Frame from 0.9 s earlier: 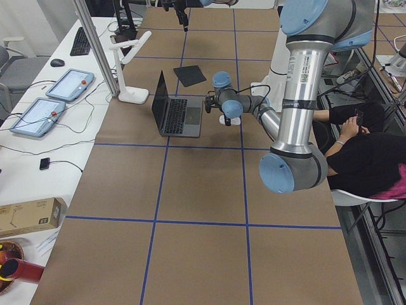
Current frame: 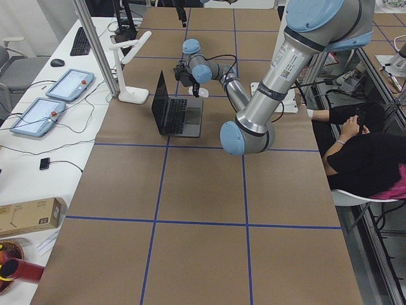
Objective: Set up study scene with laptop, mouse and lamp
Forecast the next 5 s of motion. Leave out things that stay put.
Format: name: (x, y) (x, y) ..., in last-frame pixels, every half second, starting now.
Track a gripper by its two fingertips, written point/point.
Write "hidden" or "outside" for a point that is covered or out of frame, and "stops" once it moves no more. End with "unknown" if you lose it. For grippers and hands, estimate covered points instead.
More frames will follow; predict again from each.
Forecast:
white computer mouse: (199, 92) (196, 81) (193, 72) (192, 69) (191, 72) (190, 74) stops
robot's left gripper: (198, 98)/(199, 90) (191, 84)/(192, 77) (192, 76)/(193, 69) (192, 74)/(193, 67) (190, 74)/(191, 67) (191, 72)/(193, 64) (193, 72)/(194, 63) (193, 86)/(196, 76) (179, 111)/(186, 98) (160, 159)/(170, 143) (154, 212)/(164, 190)
robot's right gripper: (186, 27)/(182, 20) (184, 23)/(181, 17) (185, 21)/(182, 14) (185, 20)/(182, 13) (184, 17)/(182, 10) (185, 17)/(183, 10) (187, 14)/(185, 7) (191, 6)/outside (190, 4)/outside (195, 5)/outside (202, 5)/outside

